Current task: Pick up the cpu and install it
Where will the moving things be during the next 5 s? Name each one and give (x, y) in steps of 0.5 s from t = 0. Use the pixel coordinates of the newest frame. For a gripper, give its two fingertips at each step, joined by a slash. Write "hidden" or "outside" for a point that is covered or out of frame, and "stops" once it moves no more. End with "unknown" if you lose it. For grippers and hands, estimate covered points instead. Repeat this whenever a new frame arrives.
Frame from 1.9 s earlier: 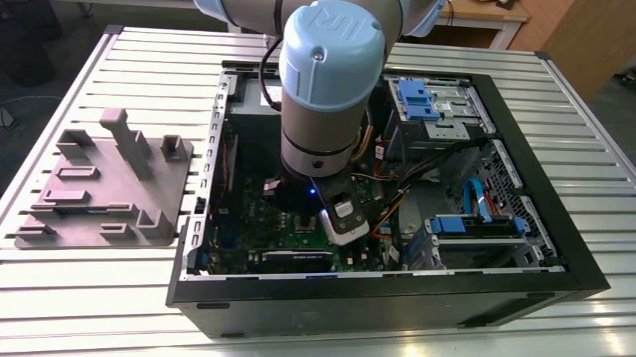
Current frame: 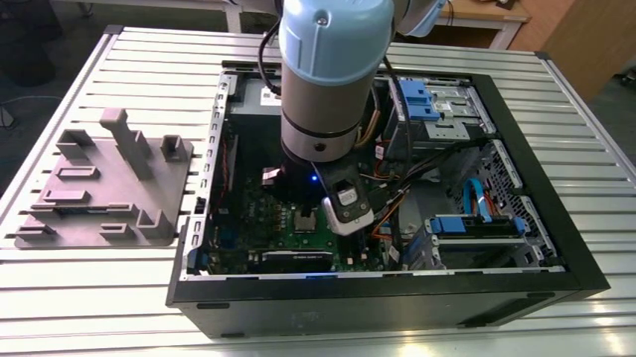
gripper: (311, 216)/(311, 216) (311, 216)/(311, 216) (312, 216)/(312, 216) (316, 215)/(316, 215) (320, 215)/(320, 215) (325, 215)/(325, 215) (330, 214)/(329, 214) (331, 211)/(331, 211) stops

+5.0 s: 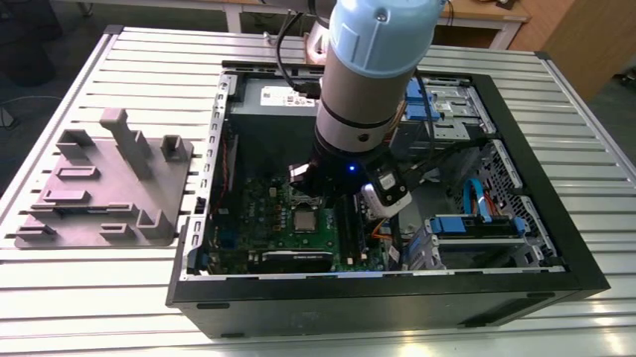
gripper: (333, 207)/(333, 207) (333, 206)/(333, 206) (335, 201)/(334, 201) (340, 198)/(340, 198) (342, 193)/(341, 193) (342, 190)/(342, 190) (341, 190)/(341, 190) (340, 190)/(340, 190) (340, 188)/(340, 188) (339, 184)/(339, 184) (339, 182)/(339, 182)

